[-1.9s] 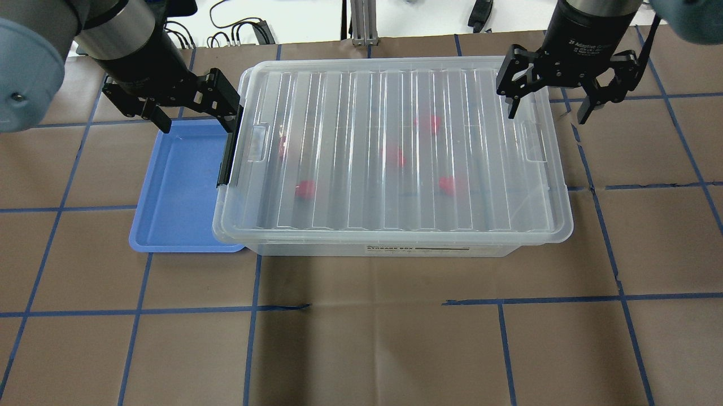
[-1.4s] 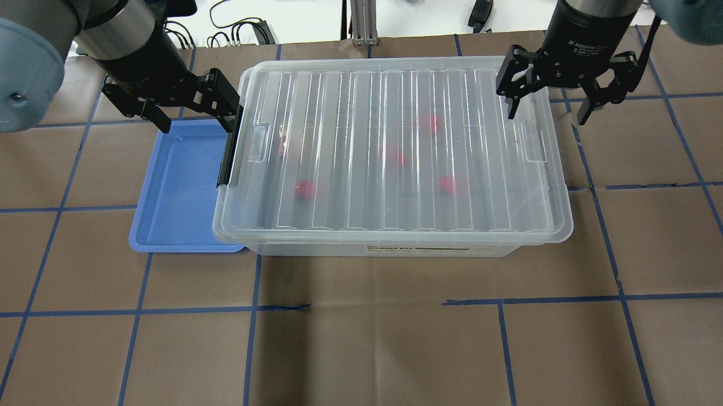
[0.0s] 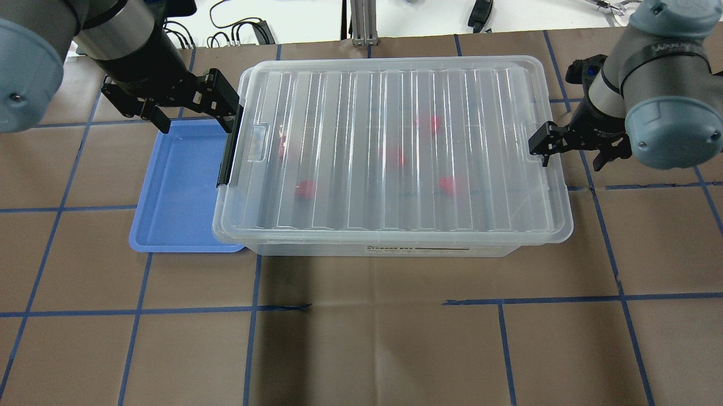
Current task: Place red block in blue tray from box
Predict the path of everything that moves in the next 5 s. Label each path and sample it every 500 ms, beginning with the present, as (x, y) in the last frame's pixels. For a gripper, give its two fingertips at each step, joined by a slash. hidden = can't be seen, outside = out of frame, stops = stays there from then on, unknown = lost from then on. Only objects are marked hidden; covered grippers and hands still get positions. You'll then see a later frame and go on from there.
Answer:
clear plastic box lid: (394, 147) (431, 147) (470, 148) (500, 149) (510, 150) (516, 150) stops
red block: (305, 189) (305, 189) (305, 189) (305, 189) (305, 189) (305, 189) (305, 189) (305, 189) (305, 189) (302, 185) (288, 166)
robot's left gripper: (172, 129)/(229, 128) (171, 129)/(229, 128) (171, 129)/(228, 128) (174, 126)/(228, 135) (200, 120)/(227, 156) (238, 120)/(241, 162) (280, 139)/(280, 178) (300, 165)/(301, 201) (307, 176)/(309, 207) (307, 184)/(309, 197) (292, 163)/(293, 178)
robot's right gripper: (544, 164)/(594, 166) (580, 164)/(629, 164) (624, 166)/(675, 163) (658, 169)/(710, 166) (682, 165)/outside (701, 136)/outside (638, 99)/(706, 107) (536, 93)/(602, 106) (518, 99)/(584, 108) stops

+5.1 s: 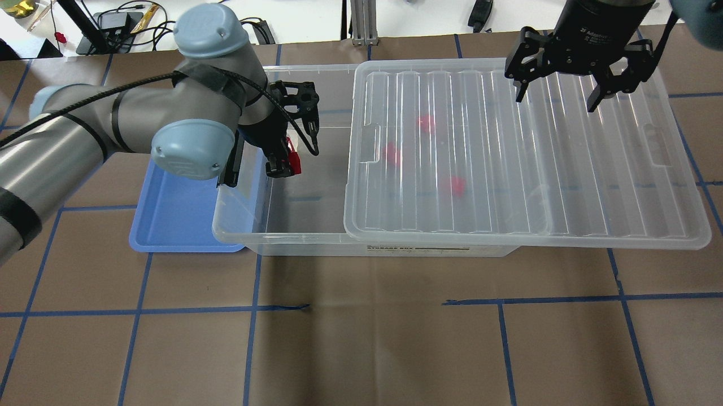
clear plastic box lid: (516, 150) (516, 150) (516, 150) (516, 150) (507, 150) (497, 149) (480, 148) (448, 147) (422, 147) (403, 145) (399, 145)
red block: (286, 164) (212, 158) (166, 160) (181, 177) (186, 181) (189, 185) stops
robot's left gripper: (286, 160)/(288, 174) (197, 142)/(200, 157) (165, 156)/(164, 170) (185, 173)/(183, 186) (195, 178)/(192, 191) (196, 167)/(190, 193) (184, 146)/(179, 180) (183, 131)/(176, 171) (158, 130)/(166, 173) (138, 131)/(175, 161) (147, 136)/(202, 147)
robot's right gripper: (522, 98)/(587, 107) (590, 92)/(657, 97) (709, 121)/outside outside (706, 205)/outside (681, 205)/outside (656, 197)/(706, 202) (621, 188)/(671, 189) (595, 182)/(646, 182) (573, 178)/(624, 179) (584, 152)/(640, 152)

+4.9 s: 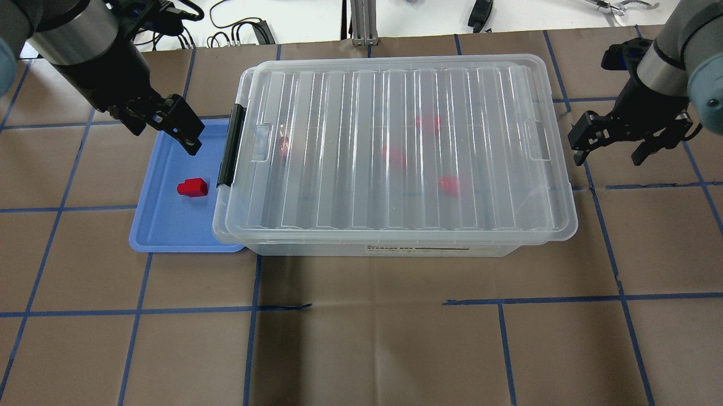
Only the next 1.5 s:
robot's left gripper: (144, 133)/(195, 150) (149, 143)/(210, 140) stops
robot's right gripper: (579, 161)/(633, 161) (579, 122)/(640, 129) (517, 112)/(580, 120) (506, 112)/(569, 120)

